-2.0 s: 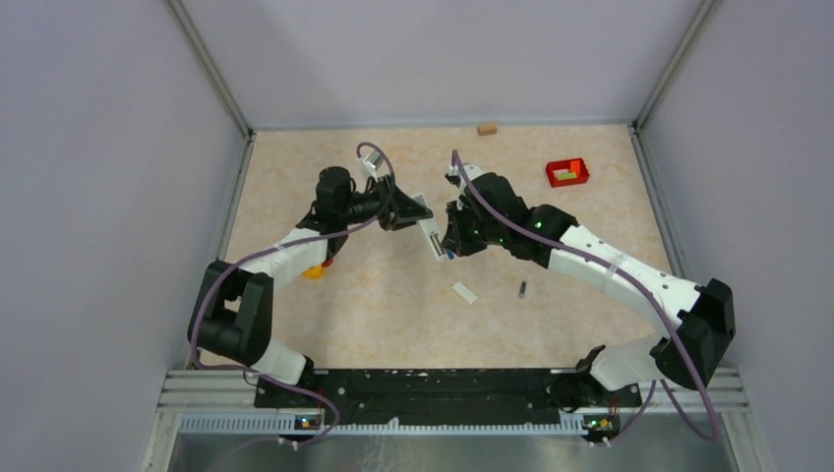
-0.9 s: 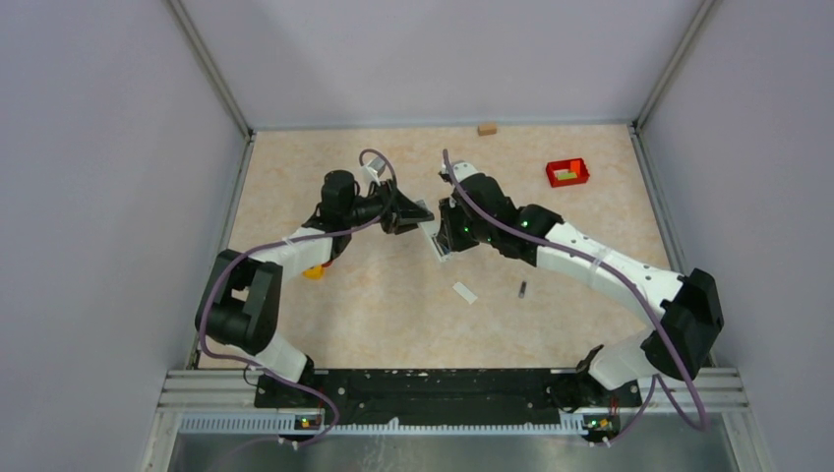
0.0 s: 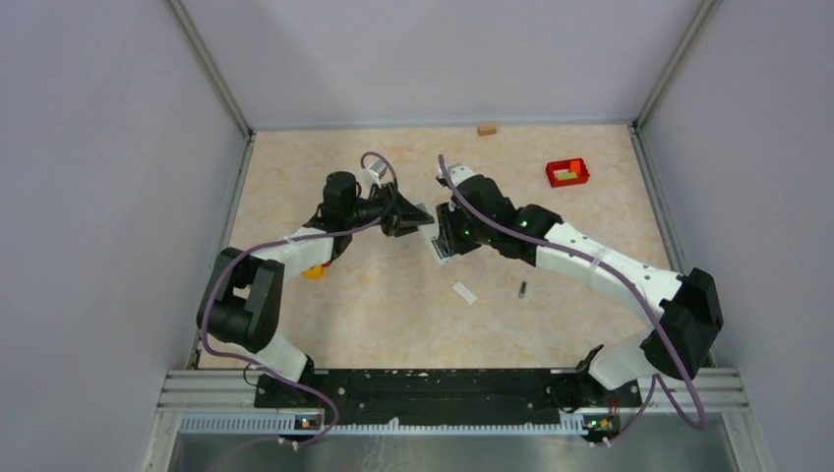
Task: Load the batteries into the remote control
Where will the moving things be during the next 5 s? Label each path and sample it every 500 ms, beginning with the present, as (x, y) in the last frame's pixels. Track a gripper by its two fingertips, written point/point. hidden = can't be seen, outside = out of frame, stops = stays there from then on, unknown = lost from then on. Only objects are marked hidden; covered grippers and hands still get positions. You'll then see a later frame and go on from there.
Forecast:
white remote control: (431, 233) (431, 236) (429, 238) (426, 244) (415, 257) (398, 256) (374, 236) (361, 223) (353, 215) stops
blue battery: (443, 250) (441, 253) (439, 255) (437, 259) (437, 266) (437, 271) (439, 272) (439, 272) (440, 272) (442, 275) (442, 280)
robot's left gripper: (431, 222)/(433, 218) (430, 226)/(432, 222) (429, 226)/(431, 222) (425, 234)/(429, 230) (410, 258)/(416, 256) (400, 248)/(406, 246) (367, 221)/(374, 219) (360, 210)/(366, 209) (342, 205)/(348, 203) stops
robot's right gripper: (439, 243)/(447, 240) (435, 251)/(443, 247) (437, 250)/(441, 248) (436, 257)/(440, 256) (435, 273)/(441, 272) (440, 276)/(449, 274) (441, 264)/(454, 262) (443, 265)/(456, 261) (440, 259)/(449, 253) (444, 269)/(451, 263) (440, 275)/(447, 269)

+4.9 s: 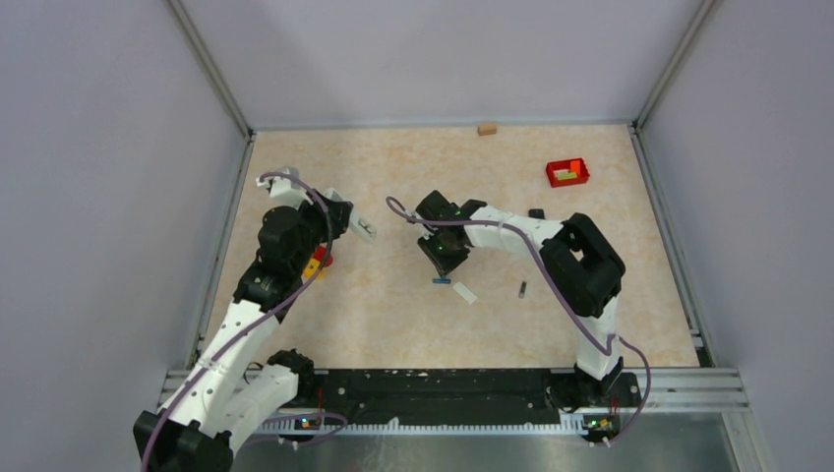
white remote control: (353, 215) (349, 213) (347, 213) (363, 219) (400, 233) (414, 233) (418, 235) (418, 236) (419, 232) (422, 219) (419, 206)
blue battery: (442, 280) (442, 280) hidden hidden hidden (431, 249) (431, 250) (432, 252) (434, 250) (435, 231) (434, 214)
robot's left gripper: (343, 206)/(349, 203) (338, 204)/(344, 202) (336, 205)/(342, 202) (345, 207)/(351, 205) (399, 223)/(403, 221) (414, 222)/(417, 219) (415, 221)/(418, 218) (415, 223)/(418, 220) (415, 224)/(417, 220) (416, 207)/(417, 202) (411, 196)/(410, 190)
robot's right gripper: (442, 275)/(448, 270) (436, 280)/(445, 272) (441, 284)/(445, 280) (442, 278)/(443, 276) (441, 242)/(443, 241) (437, 254)/(438, 253) (430, 255)/(434, 253) (429, 253)/(437, 249) (424, 245)/(450, 238) (429, 232)/(454, 232) (444, 220)/(460, 228)

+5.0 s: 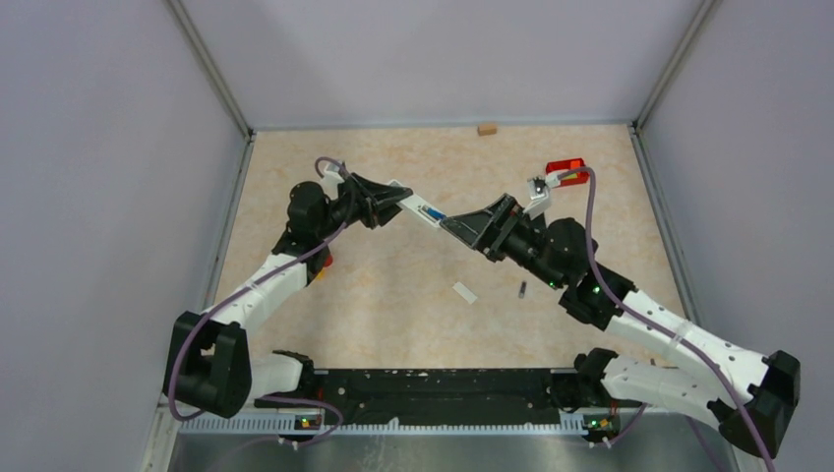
white remote control: (418, 205) (415, 201) (413, 201) (411, 202) (406, 201) (402, 194) (401, 198) stops
blue battery: (434, 213) (431, 209) (429, 209) (426, 210) (422, 208) (419, 203) (418, 211) stops
robot's left gripper: (411, 196)/(410, 189) (408, 191)/(406, 184) (406, 191)/(404, 185) (406, 194)/(403, 187) (402, 192)/(401, 186) (399, 185)/(399, 179) stops
robot's right gripper: (442, 220)/(457, 229) (440, 212)/(442, 225) (443, 209)/(443, 216) (438, 211)/(438, 217) (434, 212)/(435, 216) (433, 211)/(435, 215) (431, 219)/(434, 222) (440, 226)/(447, 229) (434, 233)/(451, 238) (425, 221)/(431, 229) (422, 222)/(425, 226)

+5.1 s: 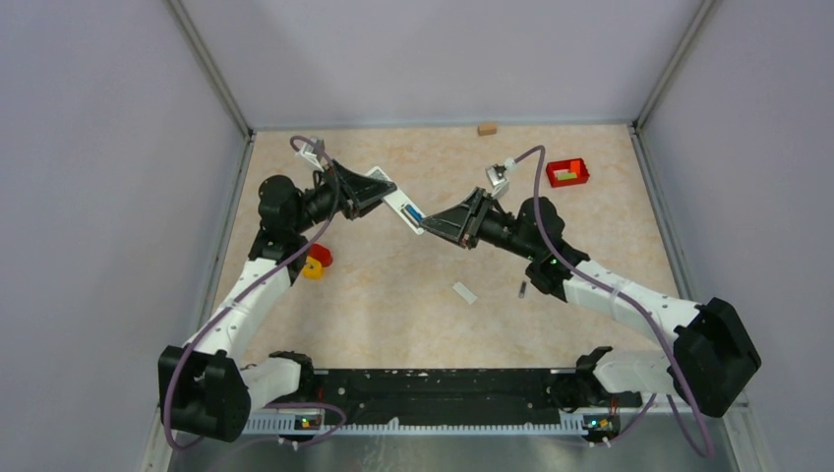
white remote control: (399, 201) (399, 204) (389, 204) (379, 200) stops
blue battery: (414, 214) (413, 219) (404, 218) (395, 214) stops
black battery: (523, 289) (523, 289) (523, 289) (523, 289) (517, 288) (497, 278) (495, 279) (495, 280) hidden hidden hidden
robot's left gripper: (394, 188)/(395, 184) (394, 190)/(395, 188) (385, 192)/(388, 191) (373, 187)/(377, 186) stops
robot's right gripper: (422, 221)/(423, 223) (425, 219)/(434, 227) (496, 236)/(512, 241) (519, 282)/(527, 285) (518, 285)/(519, 285) (493, 276)/(494, 275) (488, 282)/(495, 275) (477, 268)/(487, 268) (474, 267)/(488, 283) (483, 267)/(492, 284) (490, 272)/(497, 287)

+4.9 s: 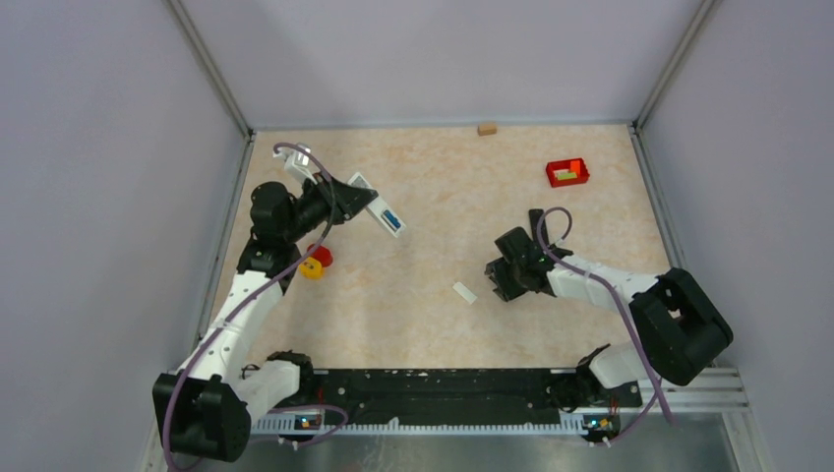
white remote control: (377, 205) (376, 206) (376, 207) (378, 209) (399, 223) (415, 232) (418, 231) (422, 234) (427, 230) (430, 224) (431, 223)
blue battery: (392, 219) (391, 220) (390, 221) (392, 223) (411, 238) (425, 248) (426, 248) (430, 251) (436, 248) (440, 242) (441, 242)
black battery: hidden hidden (486, 274) (496, 274) (507, 275) (509, 279) (508, 282) (496, 266) (466, 239) (443, 225) (439, 231)
robot's left gripper: (371, 192)/(375, 191) (369, 192)/(373, 191) (369, 194)/(373, 193) (368, 196)/(373, 194) (395, 210)/(398, 208) (414, 219)/(417, 217) (414, 219)/(417, 217) (417, 222)/(421, 220) (427, 217)/(430, 216) (430, 211)/(431, 210) (431, 207)/(432, 206)
robot's right gripper: (489, 273)/(496, 288) (497, 269)/(503, 283) (490, 269)/(494, 277) (492, 272)/(493, 272) (514, 266)/(515, 267) (512, 280)/(512, 280) (509, 279)/(512, 280) (507, 273)/(507, 273) (462, 211)/(463, 211) (438, 223)/(439, 223) (432, 233)/(433, 232)

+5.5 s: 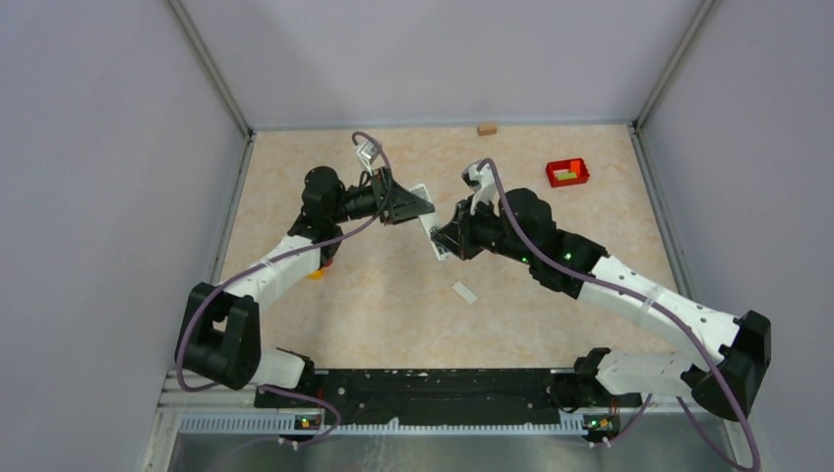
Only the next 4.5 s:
white remote control: (431, 222) (430, 221) (430, 219) (429, 213) (428, 206) (427, 198) (426, 201) stops
blue battery: (442, 241) (441, 240) (441, 239) hidden hidden hidden hidden hidden hidden (438, 222)
robot's left gripper: (432, 207)/(433, 205) (432, 207)/(433, 205) (432, 205)/(433, 202) (429, 197)/(430, 195) (426, 187)/(427, 185) (425, 183)/(426, 181) (424, 188)/(425, 187) (423, 187)/(423, 185) (422, 189)/(423, 188) (413, 190)/(415, 189)
robot's right gripper: (434, 235)/(435, 234) (431, 238)/(436, 234) (431, 235)/(443, 228) (439, 218)/(468, 220) (434, 205)/(455, 222) (427, 209)/(440, 227) (425, 206)/(432, 223) (427, 214)/(430, 223) (430, 211)/(438, 228) (451, 220)/(467, 228)

